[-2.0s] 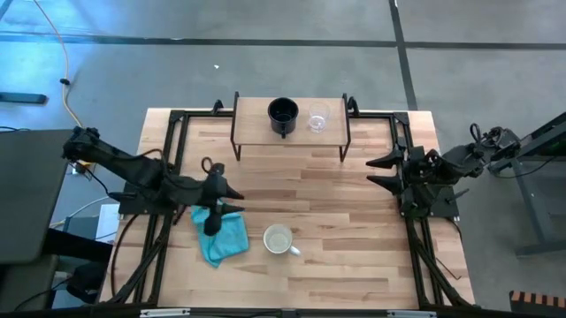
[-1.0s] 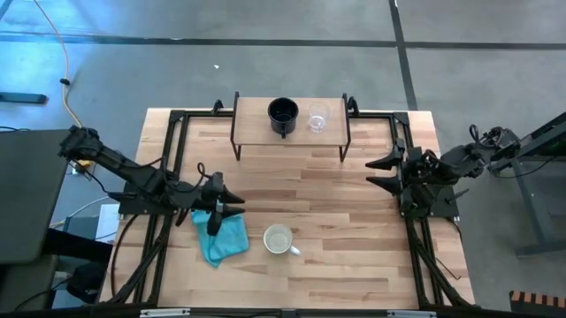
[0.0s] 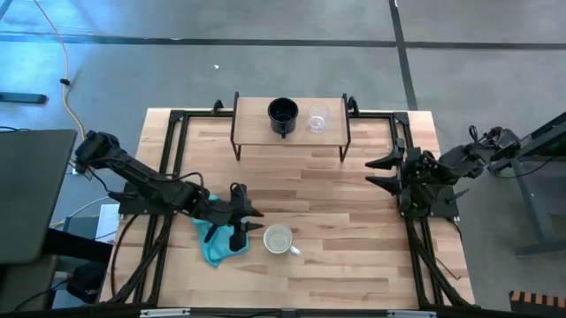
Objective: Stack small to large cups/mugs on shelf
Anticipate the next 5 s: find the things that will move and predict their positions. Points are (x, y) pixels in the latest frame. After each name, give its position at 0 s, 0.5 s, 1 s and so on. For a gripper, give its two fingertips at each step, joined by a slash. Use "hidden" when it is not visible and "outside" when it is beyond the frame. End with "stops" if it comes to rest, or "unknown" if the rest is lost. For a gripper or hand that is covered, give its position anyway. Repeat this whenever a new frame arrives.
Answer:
green mug with white interior and handle: (279, 240) (279, 240) (279, 240) (279, 240) (279, 241) (278, 242) (278, 244) (277, 244) (274, 239) (270, 230) (262, 208)
robot's left gripper: (265, 217)/(265, 226) (272, 218)/(273, 226) (268, 222)/(272, 229) (264, 229)/(269, 234) (263, 230)/(268, 235) (267, 234)/(272, 239) (269, 234)/(272, 237) (270, 235)/(270, 236) (269, 228)/(269, 228) (266, 217)/(266, 217) (260, 194)/(260, 194)

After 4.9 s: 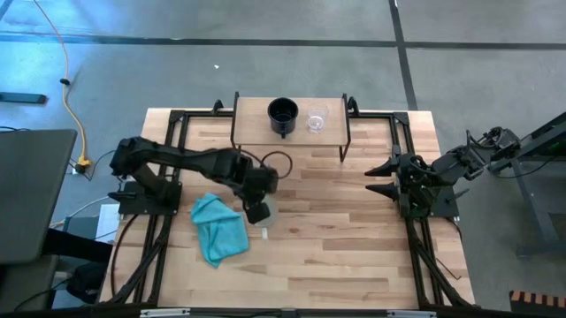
green mug with white interior and handle: (264, 213) (258, 187) (253, 162) (251, 144) (249, 126) (251, 117) (249, 113) (247, 111) (247, 113) stops
robot's left gripper: (261, 199)/(261, 199) (257, 173)/(257, 174) (251, 147)/(251, 147) (246, 131)/(246, 131) (246, 114)/(246, 115) (243, 98)/(243, 98) stops

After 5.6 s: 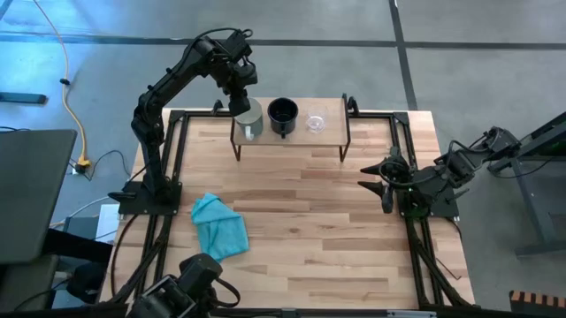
robot's left gripper: (246, 102)/(246, 102) (245, 100)/(245, 101) (245, 96)/(245, 98) (246, 97)/(247, 99) (246, 96)/(247, 101) (247, 96)/(247, 100) (247, 96)/(247, 100) (246, 96)/(247, 101) (248, 92)/(248, 97) (245, 78)/(246, 83) (236, 68)/(237, 74)

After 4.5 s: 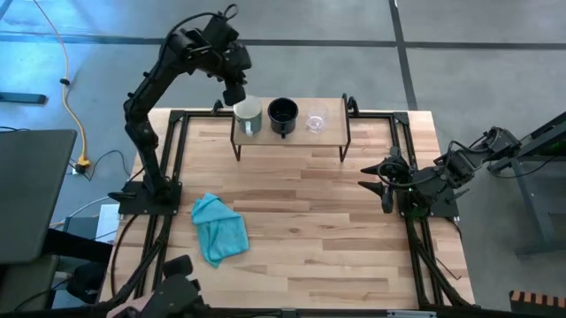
robot's left gripper: (245, 78)/(246, 83) (236, 68)/(237, 74) (206, 57)/(209, 63) (174, 81)/(175, 88) (178, 103)/(178, 110) (179, 125)/(178, 131) (185, 136)/(184, 142) (197, 149)/(195, 155) (211, 164)/(209, 169) (216, 168)/(214, 173) (216, 170)/(214, 175)
robot's right gripper: (358, 183)/(360, 172) (358, 183)/(360, 173) (357, 181)/(359, 170) (356, 179)/(357, 167) (356, 176)/(358, 163) (365, 170)/(366, 156) (375, 165)/(375, 151) (374, 169)/(373, 156) (367, 176)/(365, 164) (366, 182)/(363, 170) (366, 185)/(363, 173)

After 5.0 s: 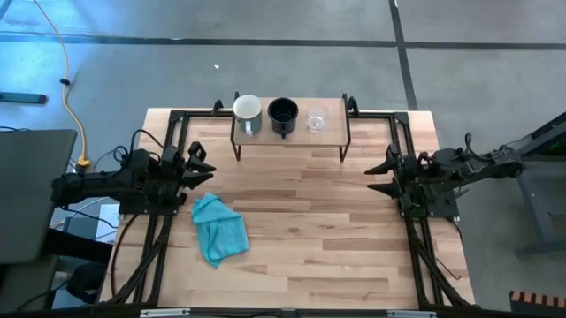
robot's left gripper: (216, 170)/(214, 175) (218, 171)/(216, 176) (218, 177)/(216, 182) (219, 176)/(217, 180) (224, 180)/(222, 184) (226, 181)/(224, 185) (228, 180)/(228, 183) (228, 175)/(227, 178) (216, 199)/(213, 204) (209, 193)/(206, 199) (207, 194)/(204, 200)
robot's right gripper: (366, 185)/(363, 173) (370, 185)/(367, 173) (367, 191)/(363, 180) (369, 192)/(364, 181) (364, 194)/(360, 184) (361, 191)/(358, 181) (357, 193)/(355, 183) (355, 187)/(354, 178) (358, 187)/(357, 176) stops

